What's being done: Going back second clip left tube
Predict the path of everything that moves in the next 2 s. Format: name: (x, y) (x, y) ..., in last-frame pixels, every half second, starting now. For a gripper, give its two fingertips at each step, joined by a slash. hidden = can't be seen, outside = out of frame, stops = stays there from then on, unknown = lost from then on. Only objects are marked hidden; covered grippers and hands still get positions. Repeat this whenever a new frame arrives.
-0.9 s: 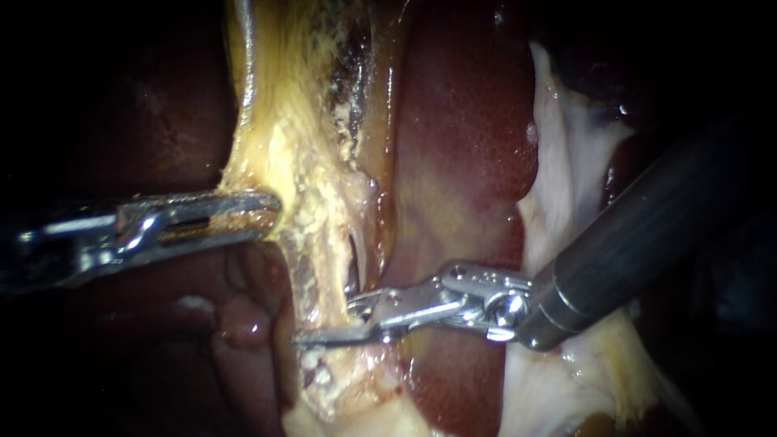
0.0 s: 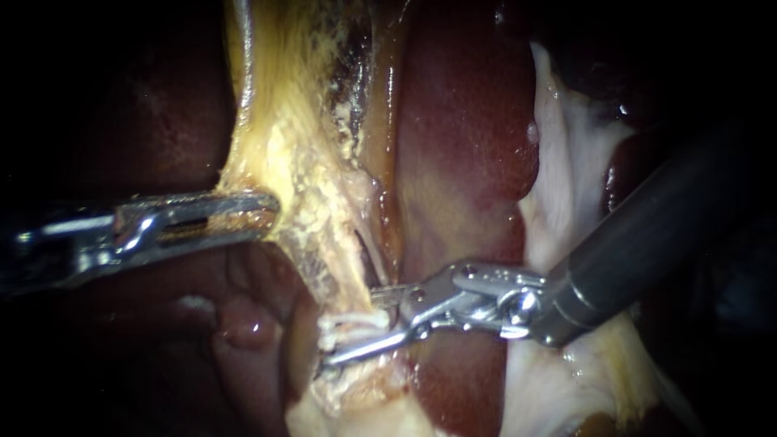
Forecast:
yellow gallbladder with tubes: (317, 176) (316, 176) (316, 176) (333, 172) (351, 172)
left gripper: (278, 200)/(273, 225) (276, 200)/(271, 225) (274, 199)/(271, 223) (308, 188)/(305, 210) (342, 186)/(339, 205)
right gripper: (323, 363)/(335, 297) (403, 337)/(393, 266) (475, 285)/(460, 204) stops

